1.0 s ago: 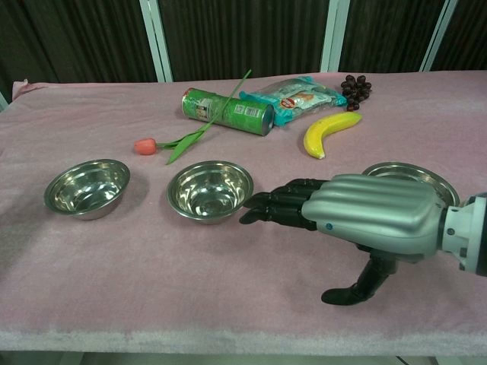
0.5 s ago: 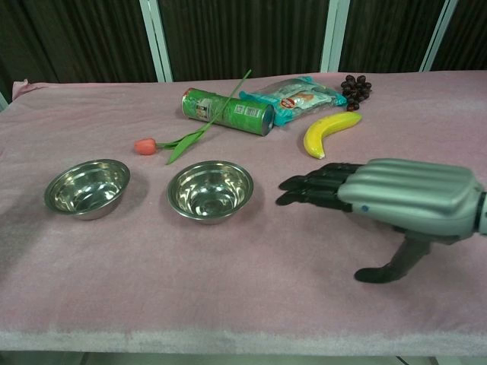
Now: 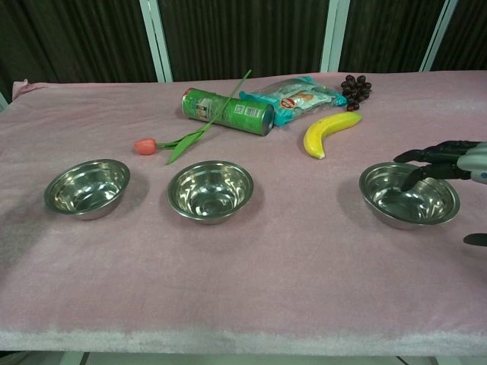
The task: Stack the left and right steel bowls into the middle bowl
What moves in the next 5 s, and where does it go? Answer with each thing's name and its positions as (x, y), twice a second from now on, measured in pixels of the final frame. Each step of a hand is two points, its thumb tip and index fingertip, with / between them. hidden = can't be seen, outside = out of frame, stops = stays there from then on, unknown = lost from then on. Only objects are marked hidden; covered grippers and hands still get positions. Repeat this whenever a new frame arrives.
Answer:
steel bowl: (409, 195) (409, 195) (409, 195) (389, 183) (319, 146) (223, 141) (182, 174) (206, 183) (210, 191) stops
left robot hand: outside outside outside outside outside outside outside outside outside (41, 236)/(74, 161) (69, 231)/(93, 186)
right robot hand: (465, 240)/(403, 189) (440, 228)/(418, 214) (432, 226)/(418, 217) (410, 194)/(403, 186) (342, 137)/(336, 127) (242, 133)/(237, 123) (200, 172)/(196, 164) (245, 196)/(221, 165) (285, 232)/(223, 152) outside outside

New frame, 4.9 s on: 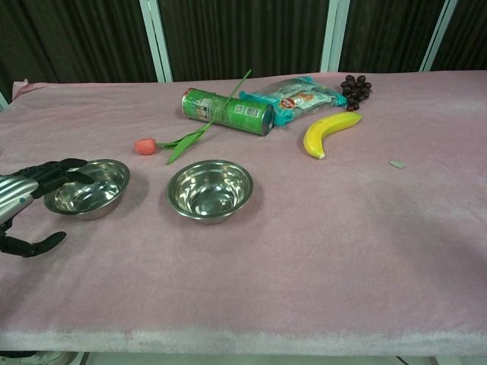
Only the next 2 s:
steel bowl: (88, 189) (88, 189) (129, 164) (191, 160) (212, 177)
left robot hand: (65, 234)/(93, 182) (88, 219)/(93, 204) (108, 185)/(109, 173) (167, 183)/(169, 168) (189, 199)/(193, 156)

